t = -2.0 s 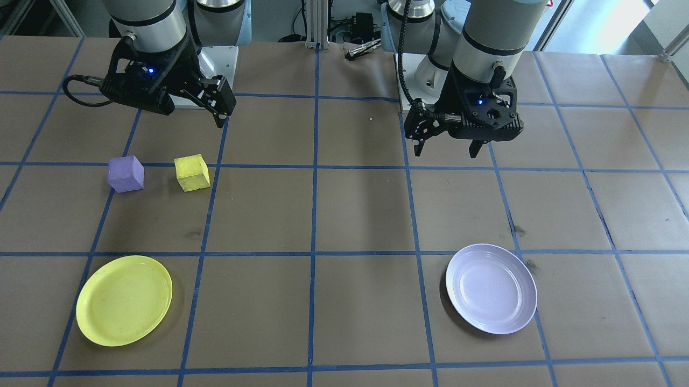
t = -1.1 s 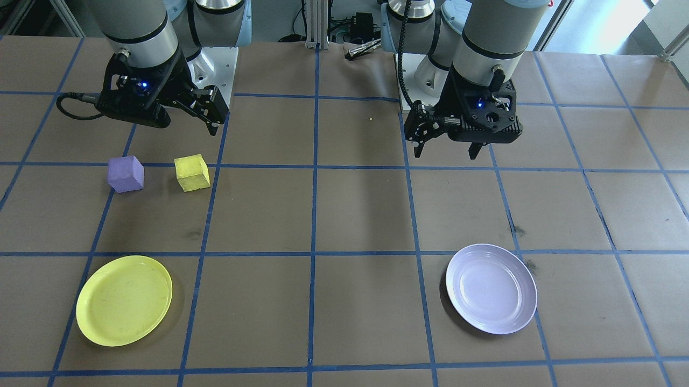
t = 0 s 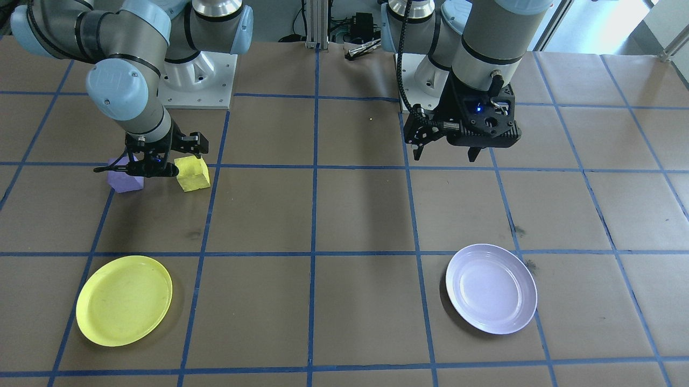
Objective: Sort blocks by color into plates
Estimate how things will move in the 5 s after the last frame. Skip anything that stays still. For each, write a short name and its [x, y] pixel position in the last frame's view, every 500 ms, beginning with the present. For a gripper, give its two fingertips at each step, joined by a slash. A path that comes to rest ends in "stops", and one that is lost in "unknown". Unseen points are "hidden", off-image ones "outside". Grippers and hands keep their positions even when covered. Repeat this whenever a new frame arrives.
yellow block: [192, 172] [192, 172] [192, 172] [191, 172] [191, 173] [191, 174] [160, 217] [125, 266] [114, 285] [116, 288] [118, 290]
robot's right gripper: [199, 155]/[159, 154] [207, 174]/[170, 179] [208, 177]/[170, 183] [203, 177]/[164, 183] [199, 170]/[188, 172] [195, 174]/[190, 174] [165, 201]/[158, 202] [123, 265]/[114, 265] [135, 290]/[91, 288] [136, 255]/[90, 257] [143, 186]/[100, 192]

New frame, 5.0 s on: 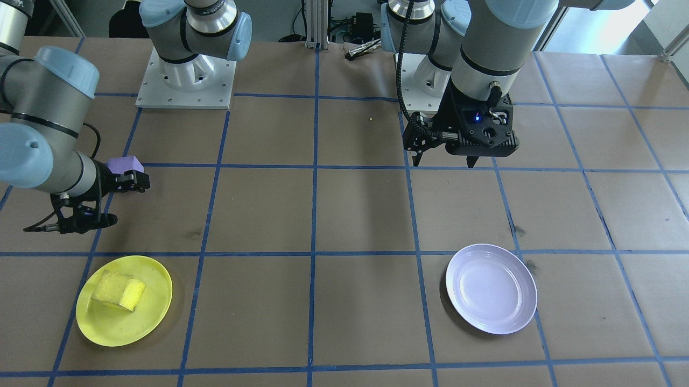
purple block: [126, 174] [127, 175] [129, 175] [157, 177] [185, 178] [216, 180] [273, 189] [331, 198] [351, 202] stops
robot's left gripper: [467, 164]/[417, 163] [467, 164]/[416, 163] [466, 164]/[416, 163] [467, 164]/[416, 164] [467, 164]/[416, 164] [467, 165]/[417, 164] [466, 164]/[416, 164] [464, 164]/[414, 163] [464, 165]/[415, 164] [461, 172]/[412, 172] [425, 179]/[378, 173]
robot's right gripper: [144, 184]/[101, 190] [142, 172]/[102, 179] [142, 169]/[120, 175] [140, 167]/[129, 170] [152, 170]/[140, 171] [227, 174]/[215, 174] [309, 181]/[297, 180] [363, 191]/[333, 189] [370, 194]/[332, 191] [334, 194]/[293, 190] [250, 165]/[203, 160]

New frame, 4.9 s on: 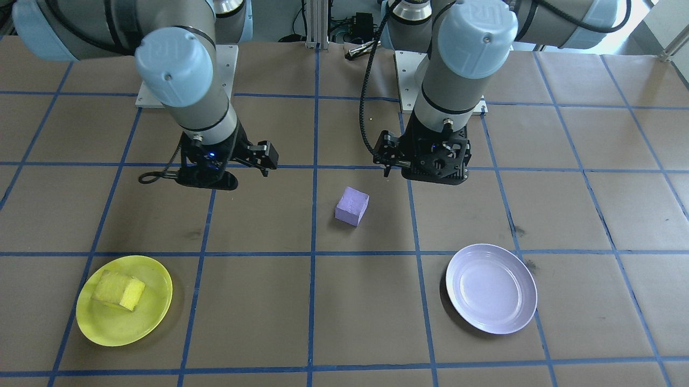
purple block: [352, 205] [352, 205] [352, 205] [352, 205] [353, 205] [364, 205] [375, 205] [393, 209] [454, 241] [487, 263] [482, 274]
robot's left gripper: [436, 179]/[388, 174] [402, 181]/[360, 170] [392, 196]/[353, 184] [377, 204]/[342, 192] [376, 205]/[341, 193] [356, 206]/[356, 206] [357, 203]/[357, 203] [393, 211]/[393, 211] [471, 239]/[471, 239] [487, 263]/[486, 263] [514, 275]/[473, 270]
robot's right gripper: [266, 172]/[221, 168] [213, 138]/[163, 132] [202, 135]/[148, 129] [204, 128]/[151, 123] [202, 117]/[148, 113] stops

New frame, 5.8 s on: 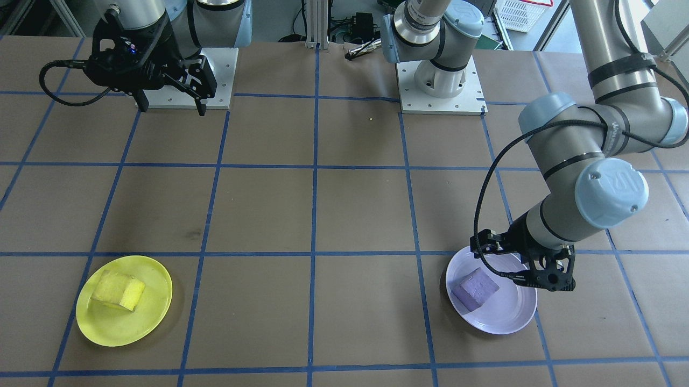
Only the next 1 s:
robot's left gripper: [521, 250]/[477, 246] [495, 195]/[446, 194] [474, 153]/[421, 150]

